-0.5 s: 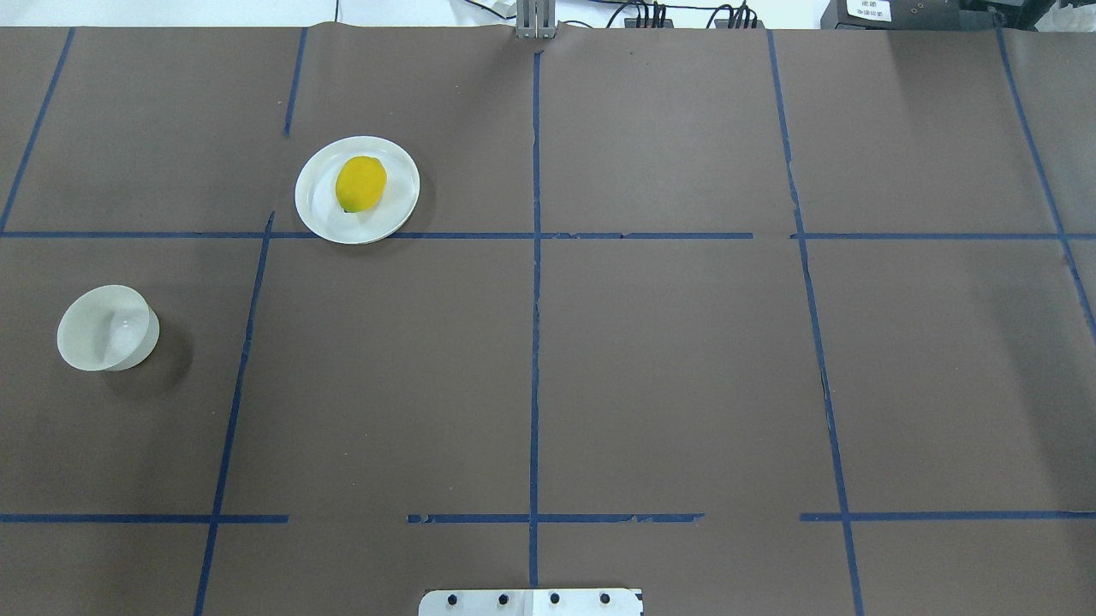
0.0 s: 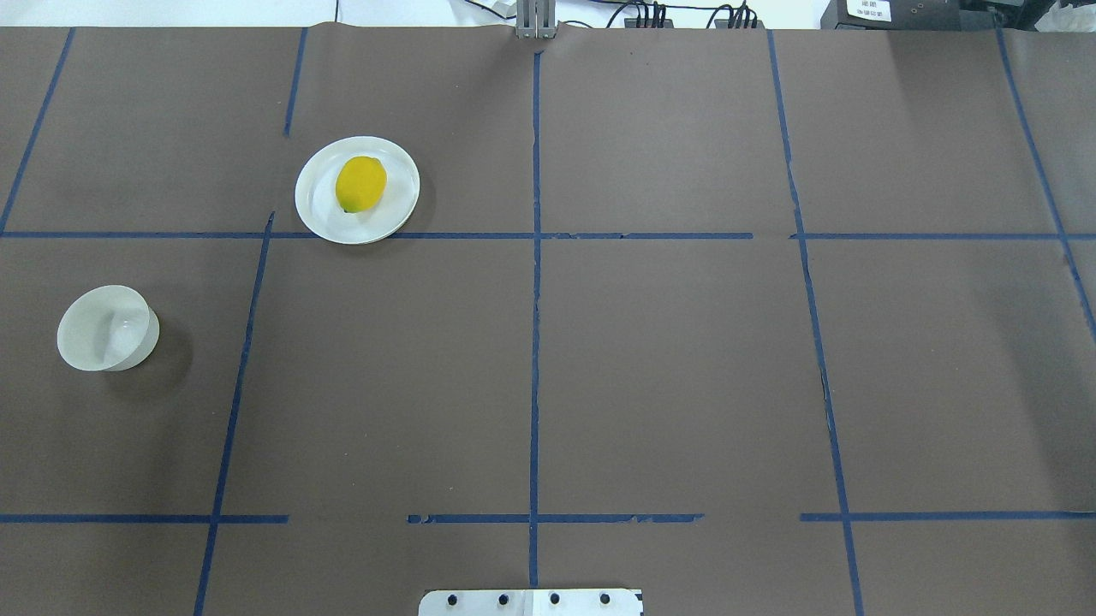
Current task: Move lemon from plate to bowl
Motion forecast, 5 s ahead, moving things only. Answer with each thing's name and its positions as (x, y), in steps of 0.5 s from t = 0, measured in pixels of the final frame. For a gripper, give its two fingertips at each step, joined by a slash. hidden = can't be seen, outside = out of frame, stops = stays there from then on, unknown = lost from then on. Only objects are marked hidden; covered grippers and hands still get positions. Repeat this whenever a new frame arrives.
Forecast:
yellow lemon: (360, 183) (360, 183) (360, 183) (360, 183) (360, 183) (360, 183) (360, 183) (353, 182) (315, 176) (222, 208) (109, 276)
black robot gripper: outside outside (52, 169)/(126, 179) (205, 183)/(276, 190) (283, 166)/(351, 172) (314, 165)/(379, 171) (324, 179)/(383, 185) (326, 189)/(380, 195) (289, 181)/(343, 188) (195, 216)/(251, 223) (81, 286)/(138, 295)

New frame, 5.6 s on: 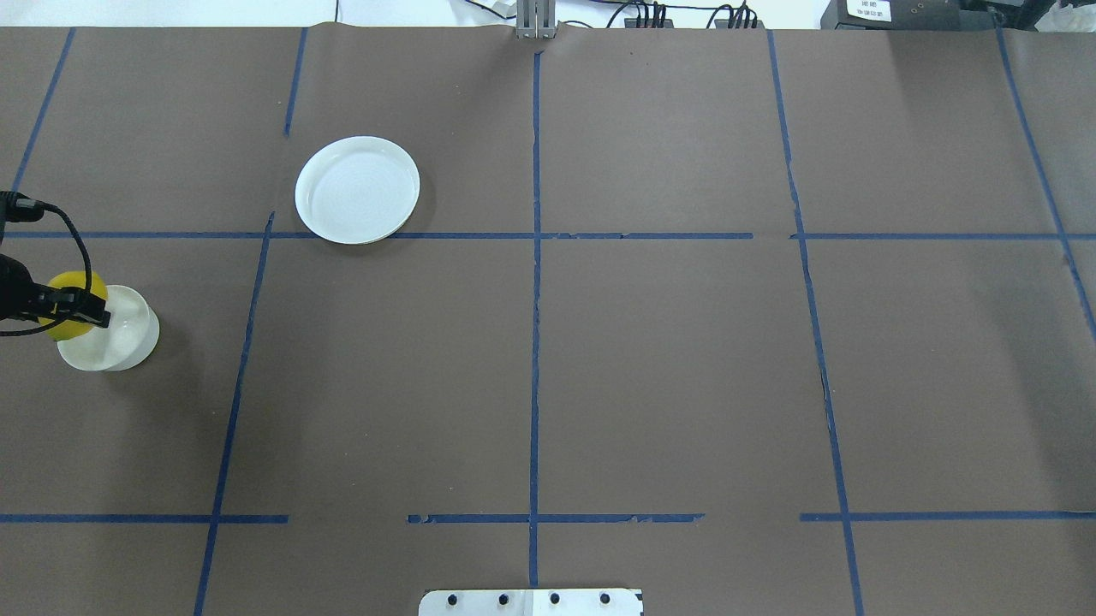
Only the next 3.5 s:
yellow lemon: (74, 305) (103, 330) (104, 331) (97, 336) stops
black robot gripper: (46, 317)/(106, 323) (52, 313)/(120, 319) (5, 271)/(72, 280) outside outside outside outside outside

